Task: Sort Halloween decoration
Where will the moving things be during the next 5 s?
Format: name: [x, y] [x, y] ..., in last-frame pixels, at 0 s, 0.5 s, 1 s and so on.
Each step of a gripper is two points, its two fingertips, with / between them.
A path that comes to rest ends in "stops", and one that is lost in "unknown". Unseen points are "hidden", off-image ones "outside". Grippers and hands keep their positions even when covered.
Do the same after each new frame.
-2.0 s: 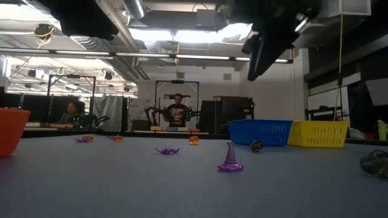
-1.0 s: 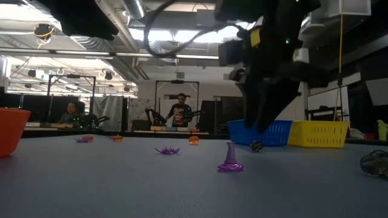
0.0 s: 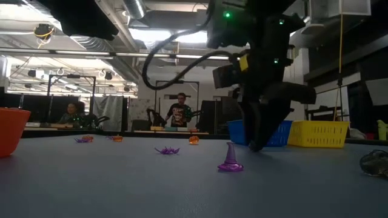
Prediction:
small dark translucent skull: [256, 146] hidden hidden hidden hidden [158, 41] [139, 18] hidden hidden hidden hidden
robot's left gripper: [115, 39]/[117, 33] [115, 39]/[117, 33] [115, 39]/[117, 33] [115, 39]/[117, 33] [117, 36]/[112, 37] [121, 14]/[110, 12] outside outside outside outside outside
robot's right gripper: [258, 150]/[249, 145] [260, 156]/[252, 151] [261, 156]/[253, 152] [258, 155]/[253, 153] [205, 107]/[203, 107] [155, 38]/[156, 43] [132, 2]/[135, 13] outside/[132, 3] outside outside outside

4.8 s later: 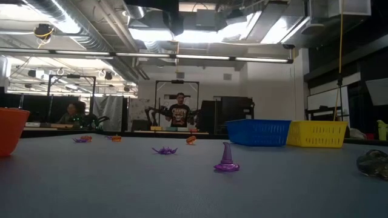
robot's left gripper: outside outside outside outside outside [130, 3]/[126, 1] [37, 47]/[25, 39] outside outside outside outside
robot's right gripper: outside outside outside outside/[128, 5] outside/[132, 3] [169, 25]/[172, 46] [174, 34]/[176, 52] [174, 35]/[176, 52] [175, 35]/[176, 52] [181, 46]/[181, 61] [195, 93]/[195, 92]

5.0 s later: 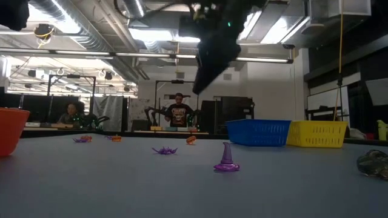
robot's right gripper: [195, 93]/[195, 92] [194, 116]/[194, 113] [189, 124]/[188, 121] [186, 138]/[187, 134] [188, 144]/[188, 140] [189, 145]/[189, 143] [189, 145]/[189, 143] [192, 128]/[193, 127] [227, 82]/[226, 83] [268, 72]/[265, 74] [297, 98]/[294, 97]

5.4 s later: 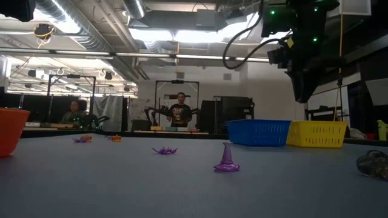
robot's left gripper: outside outside outside [72, 29]/[64, 7] [155, 23]/[150, 3] [213, 53]/[215, 36] [224, 95]/[228, 87] [239, 141]/[246, 143] [222, 163]/[226, 169] [228, 158]/[233, 161] [229, 159]/[231, 161]

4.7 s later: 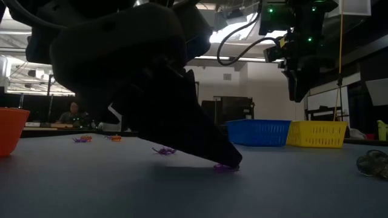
purple witch hat: [227, 159] [227, 159] [229, 159] [227, 160] [221, 94] hidden hidden hidden hidden hidden hidden
robot's left gripper: [229, 158]/[233, 160] [229, 159]/[231, 160] [230, 158]/[231, 159] [228, 159]/[228, 160] [222, 91]/[222, 90] [117, 1]/outside outside outside outside [29, 58]/[18, 50] [51, 61]/[43, 55]
robot's right gripper: [297, 102]/[292, 101] [297, 102]/[292, 101] [296, 102]/[292, 101] [296, 102]/[292, 101] [296, 102]/[292, 101] [292, 102]/[288, 100] [275, 98]/[273, 97] [258, 87]/[255, 90] [253, 83]/[249, 88] [232, 90]/[228, 95] [224, 75]/[212, 78]

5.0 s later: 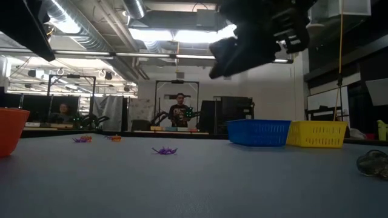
purple spider: [165, 151] [165, 151] [165, 151] [165, 151] [165, 151] [158, 151] [146, 151] [144, 151] hidden hidden [141, 145]
robot's left gripper: [51, 61]/[43, 55] [51, 57]/[44, 48] [50, 56]/[43, 47] [50, 56]/[43, 46] [51, 55]/[43, 45] [51, 54]/[43, 43] stops
robot's right gripper: [224, 75]/[212, 78] [198, 44]/[193, 51] [172, 80]/[179, 84] [164, 120]/[173, 121] [163, 144]/[172, 142] [152, 155]/[162, 152] [150, 153]/[159, 150] [127, 128]/[138, 127] [132, 149]/[143, 145] [137, 155]/[147, 152] [139, 156]/[146, 153]

